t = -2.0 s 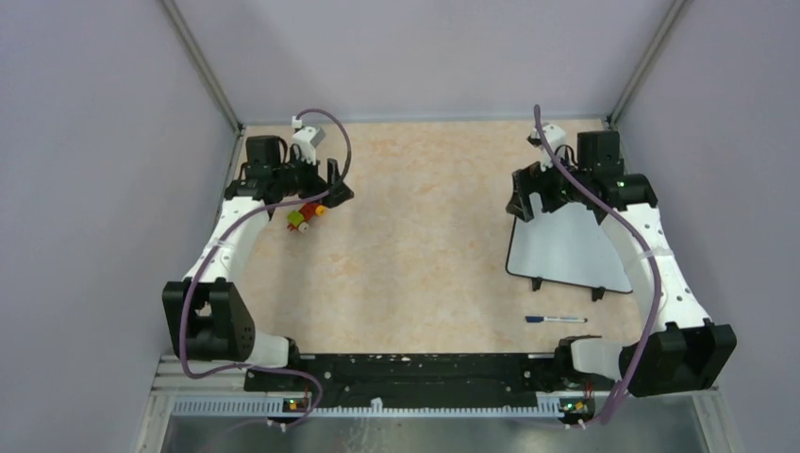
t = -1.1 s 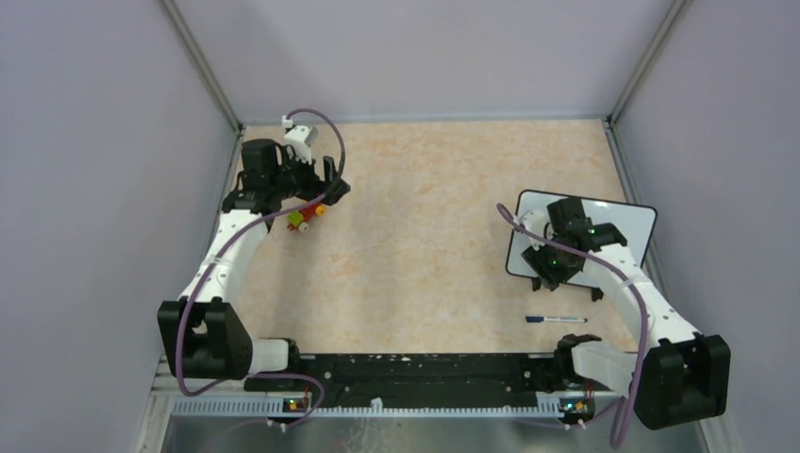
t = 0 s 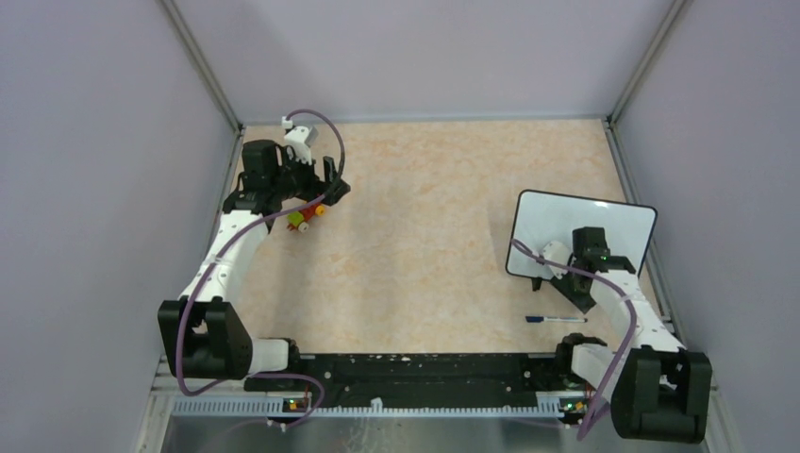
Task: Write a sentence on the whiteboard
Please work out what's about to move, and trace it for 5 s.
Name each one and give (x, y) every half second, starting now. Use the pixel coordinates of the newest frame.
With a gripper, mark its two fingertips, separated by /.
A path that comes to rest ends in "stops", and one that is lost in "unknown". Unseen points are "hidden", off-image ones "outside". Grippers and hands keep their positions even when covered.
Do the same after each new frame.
black-framed whiteboard: (579, 240) (579, 232) (577, 224) (576, 222) (576, 222) (571, 220) (539, 215) (483, 230) (427, 246) (400, 267) (399, 268)
robot's left gripper: (322, 179)/(349, 187) (322, 179)/(349, 187) (323, 180)/(350, 188) (324, 180)/(350, 188) (323, 179)/(350, 186) (322, 179)/(349, 186) (324, 182)/(351, 186) (322, 180)/(349, 183) (307, 177)/(335, 176) stops
robot's right gripper: (584, 306)/(593, 296) (580, 290)/(587, 283) (570, 279)/(577, 270) (547, 271)/(558, 262) (536, 268)/(547, 261) (537, 268)/(542, 265) (528, 264)/(529, 263) (480, 275)/(481, 274) (436, 296)/(437, 295) (417, 323)/(420, 313) (430, 318)/(433, 294)

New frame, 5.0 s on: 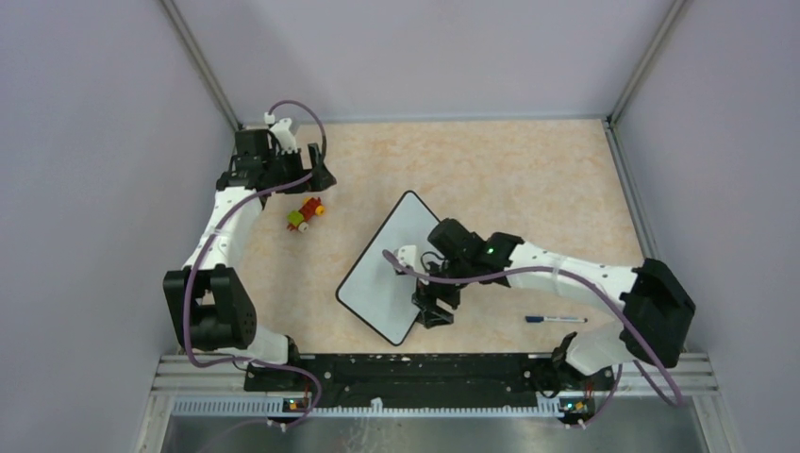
white marker pen: (556, 319) (556, 319) (555, 318) (540, 299) (514, 278) (477, 255) (469, 275) (463, 290) (466, 293) (478, 243) (484, 203)
blue marker cap: (534, 319) (534, 319) (533, 318) (519, 293) (497, 265) (466, 235) (458, 256) hidden hidden hidden hidden
robot's left gripper: (306, 183)/(334, 180) (311, 184)/(338, 183) (314, 183)/(340, 184) (314, 179)/(340, 181) (330, 143)/(355, 159) (397, 173)/(403, 210) (443, 229)/(424, 264) (459, 245)/(442, 264) (451, 257)/(446, 262) (440, 246)/(439, 251) (428, 205)/(429, 210)
robot's right gripper: (425, 323)/(427, 299) (511, 288)/(519, 270) (547, 323)/(549, 305) (549, 311)/(549, 309) (503, 257)/(504, 256) (473, 250)/(473, 250) (462, 265)/(462, 265) (455, 281)/(455, 281) (456, 285)/(456, 284) (474, 240)/(475, 232) (482, 202)/(485, 200)

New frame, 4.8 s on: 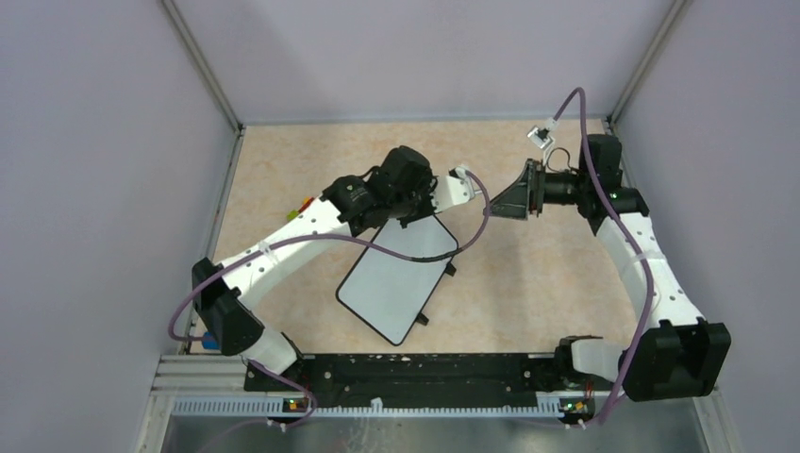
white marker pen: (486, 206) (481, 195) (476, 203) (474, 212) (472, 215) (471, 216) (472, 219) (466, 228) (464, 240) stops
robot's left gripper: (423, 204)/(425, 209) (432, 202)/(434, 207) (439, 209)/(440, 214) (440, 213)/(441, 217) (437, 217)/(438, 222) (437, 216)/(437, 221) (436, 219)/(436, 225) (425, 203)/(428, 237) (436, 232)/(436, 252) (438, 248)/(437, 254) (437, 250)/(437, 250)
robot's right gripper: (483, 210)/(487, 205) (479, 197)/(483, 200) (468, 202)/(471, 204) (461, 213)/(464, 213) (460, 216)/(462, 216) (459, 217)/(460, 217) (459, 221)/(459, 221) (461, 227)/(462, 226) (457, 242)/(457, 241) stops

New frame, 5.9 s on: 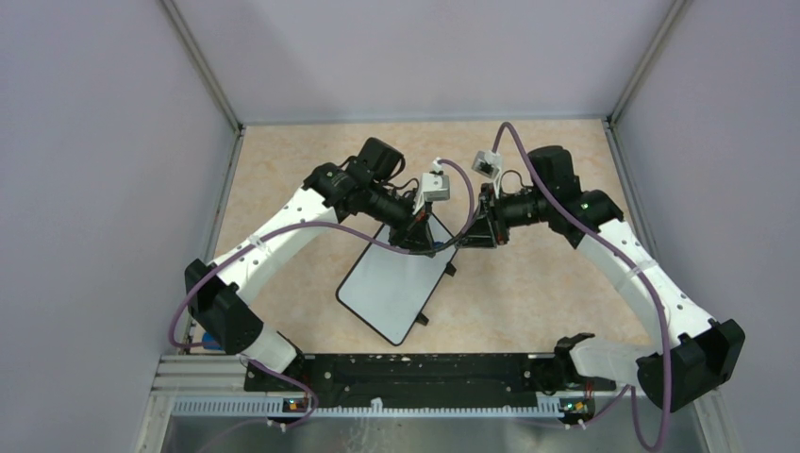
white marker pen: (459, 241) (463, 238) (467, 234) (484, 215) (486, 216) (484, 223) (484, 225) (484, 225) (484, 225) (485, 228) (487, 232)
blue marker cap: (436, 247) (439, 242) (441, 237) (416, 228) hidden hidden hidden (309, 259) stops
robot's left gripper: (436, 253)/(436, 253) (436, 253)/(436, 253) (440, 245)/(440, 245) (421, 247)/(421, 247) (326, 208)/(326, 208) (308, 253)/(308, 253) (305, 260)/(311, 264) (321, 244)/(330, 249) (352, 249)/(358, 250) (378, 258)/(384, 260) (404, 257)/(408, 260)
robot's right gripper: (453, 244)/(454, 240) (453, 242)/(454, 241) (462, 234)/(462, 232) (489, 208)/(489, 207) (485, 215)/(486, 214) (483, 222)/(484, 221) (484, 222)/(484, 221) (484, 222)/(484, 221) (484, 222)/(484, 221) (485, 225)/(486, 224) (486, 230)/(487, 229)

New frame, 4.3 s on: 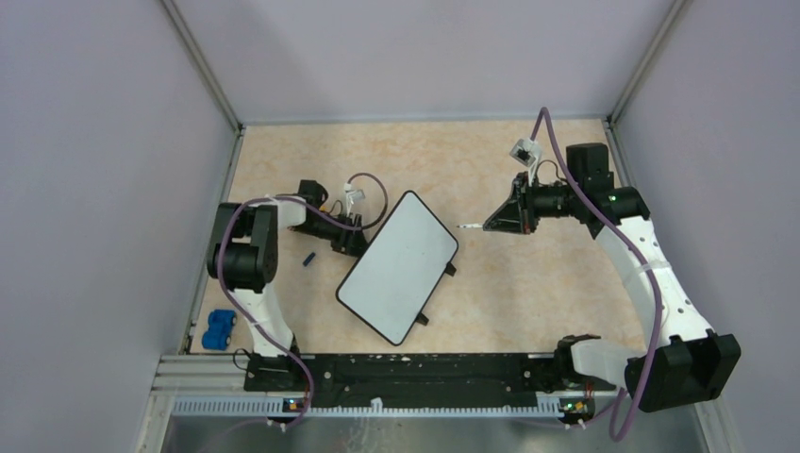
white marker pen: (485, 226) (486, 230) (489, 234) (478, 243) (469, 250) (469, 250) (470, 250) (474, 245) (499, 218) stops
robot's left gripper: (369, 256)/(375, 258) (397, 259)/(401, 262) (404, 255)/(408, 258) (359, 248)/(367, 251) (362, 269)/(370, 275) (364, 276)/(368, 281) (375, 282)/(377, 285) (339, 206)/(346, 210) (414, 256)/(408, 278) (431, 320)/(419, 338) (428, 325)/(418, 337)
robot's right gripper: (485, 224)/(485, 223) (486, 228)/(486, 227) (487, 232)/(488, 231) (470, 250)/(471, 248) (467, 248)/(468, 247) (468, 248)/(468, 247) (468, 248)/(469, 247) (470, 246)/(471, 244) (499, 215)/(500, 214) stops

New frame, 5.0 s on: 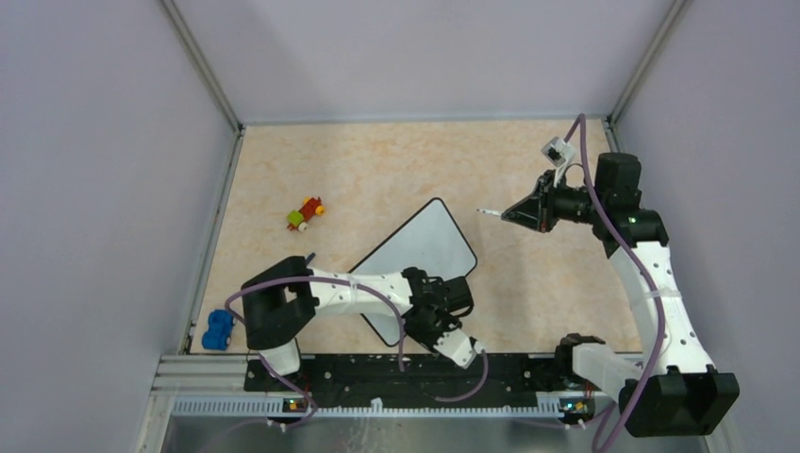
black-framed whiteboard: (410, 272) (412, 270) (417, 265) (421, 255) stops
white marker pen: (504, 215) (502, 217) (502, 218) (502, 218) (504, 210) (504, 209) (504, 210) (505, 212) (503, 212) (491, 209) (478, 218)
robot's left gripper: (428, 324)/(418, 337) (424, 327)/(421, 330) (425, 321)/(422, 323) (442, 299)/(424, 315) (446, 278)/(428, 312) (378, 320)/(369, 340) (355, 313)/(348, 329) (368, 295)/(361, 315) (387, 292)/(378, 327) (349, 203)/(370, 219) (359, 201)/(374, 213)
robot's right gripper: (504, 213)/(505, 212) (503, 215)/(504, 214) (503, 216)/(504, 215) (503, 216)/(504, 215) (503, 208)/(504, 208) (503, 208)/(504, 207) (503, 209)/(504, 208) (504, 210)/(505, 209) (502, 212)/(503, 211) (489, 207)/(490, 206) (475, 219)/(476, 217)

